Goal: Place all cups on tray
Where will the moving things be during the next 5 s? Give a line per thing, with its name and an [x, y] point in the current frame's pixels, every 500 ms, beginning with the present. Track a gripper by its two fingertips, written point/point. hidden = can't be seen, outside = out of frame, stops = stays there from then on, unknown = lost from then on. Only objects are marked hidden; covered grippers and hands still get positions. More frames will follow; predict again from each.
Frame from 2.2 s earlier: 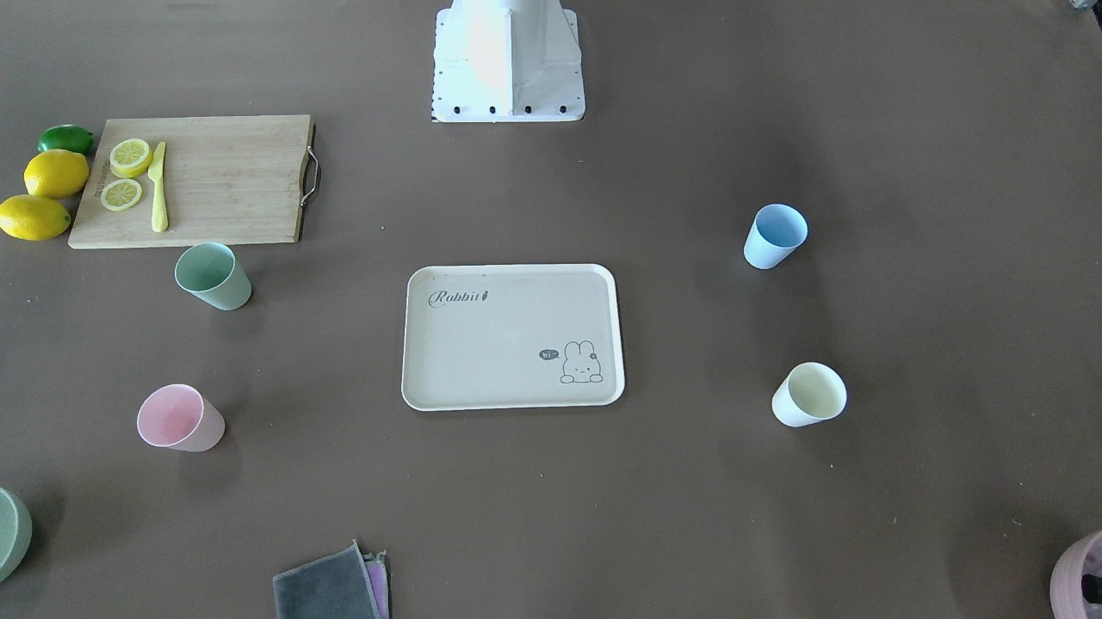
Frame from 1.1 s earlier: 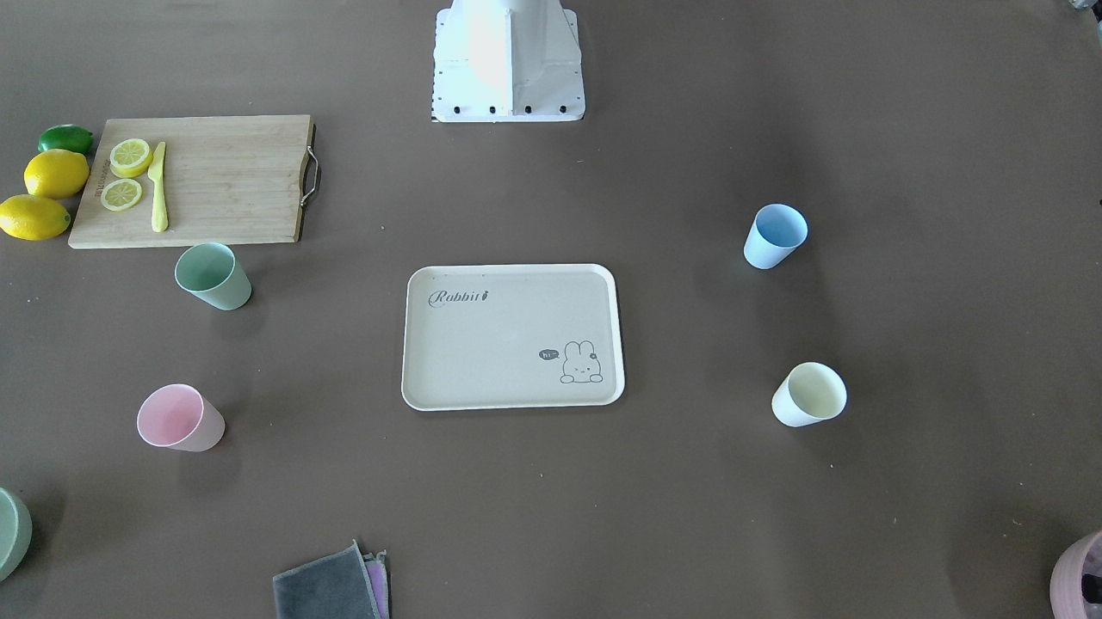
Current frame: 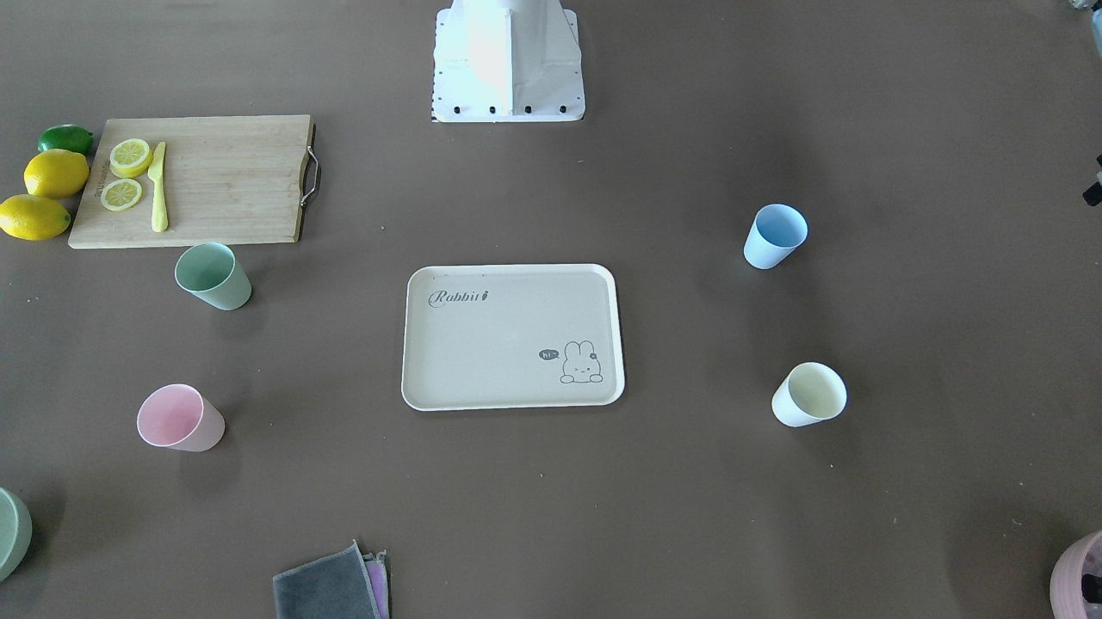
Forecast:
green cup: [212, 277] [212, 277] [212, 277] [216, 273] [221, 269] [232, 273] [250, 280] [295, 280] [356, 277] [382, 283] [406, 289]
blue cup: [775, 236] [775, 236] [775, 236] [775, 236] [775, 236] [775, 236] [775, 236] [725, 242] [641, 254] [616, 268] [595, 282]
robot's left gripper: outside/[1080, 206] [1090, 222]/[1036, 211] [1012, 239]/[959, 231] [989, 246]/[934, 240] [948, 242]/[895, 238] [874, 233]/[819, 229] [825, 231]/[777, 227] [765, 239]/[763, 239] [660, 258]/[658, 258] [612, 275]/[610, 275] [597, 288]/[595, 288]
robot's right gripper: outside [68, 256]/[2, 286] [176, 269]/[113, 294] [203, 268]/[148, 290] [193, 277]/[188, 279] [199, 278]/[198, 278] [226, 288]/[224, 289] [249, 290]/[247, 291] [327, 284]/[326, 285] [384, 274]/[382, 275] [402, 289]/[400, 289]

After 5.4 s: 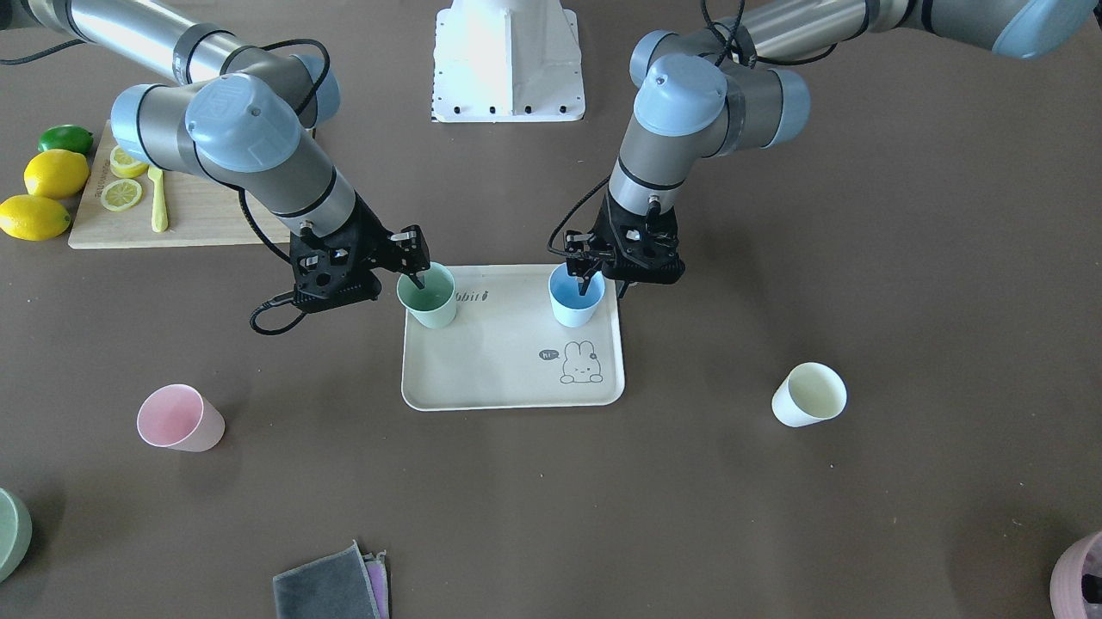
pink cup: [179, 418] [179, 418] [179, 418] [203, 412] [251, 400] [300, 388] [347, 373] [393, 352] [430, 336] [437, 340] [441, 342]
cream cup: [809, 394] [809, 394] [809, 394] [809, 394] [809, 394] [809, 394] [785, 391] [731, 385] [672, 374] [600, 348] [566, 336]
robot's left gripper: [613, 296]/[582, 294] [712, 301]/[648, 294] [826, 330]/[757, 323] [860, 340]/[788, 333] [915, 369]/[842, 363] [907, 393]/[843, 387] [849, 388]/[799, 383] [785, 397]/[778, 396] [684, 382]/[682, 382] [604, 350]/[602, 350] [599, 347]/[577, 344]
robot's right gripper: [414, 287]/[381, 295] [305, 326]/[235, 339] [183, 398]/[108, 405] [175, 413]/[107, 416] [177, 418]/[139, 421] [226, 415]/[224, 415] [338, 372]/[336, 372] [386, 348]/[384, 349] [409, 340]/[407, 341] [431, 341]/[400, 345] [437, 345]/[373, 353]

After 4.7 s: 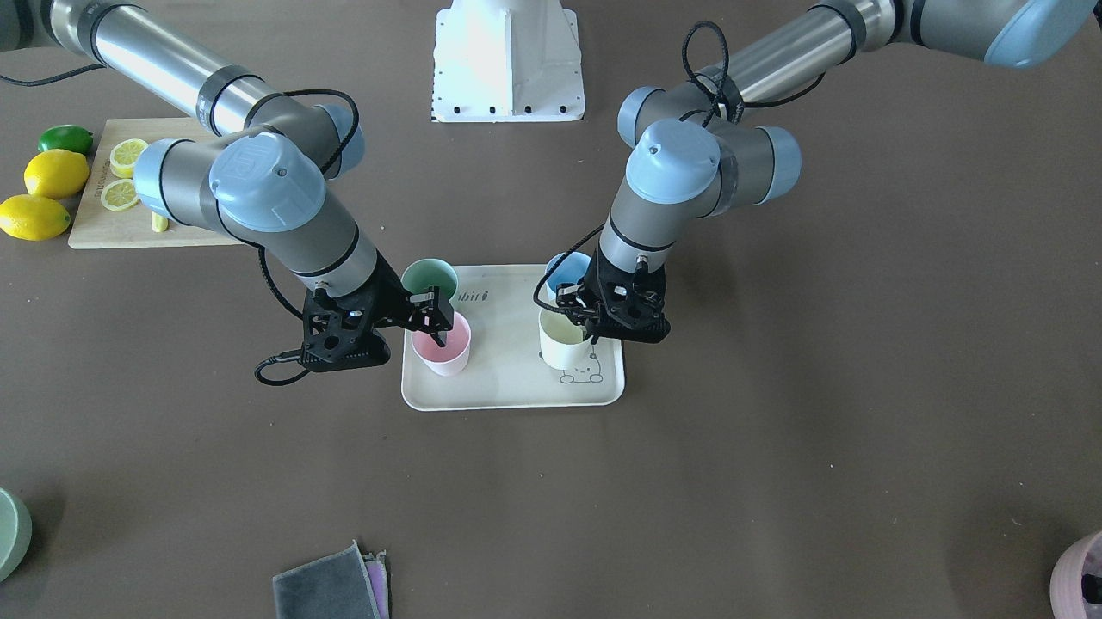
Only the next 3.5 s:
robot's left gripper: [588, 341]/[586, 341] [643, 370]/[597, 363] [811, 389]/[744, 376] [1022, 367]/[950, 347] outside/[1072, 312] outside/[1083, 287] outside/[1081, 266] outside/[1063, 256]
robot's right gripper: [437, 343]/[387, 349] [427, 352]/[362, 359] [319, 382]/[249, 388] [77, 369]/outside outside outside outside outside

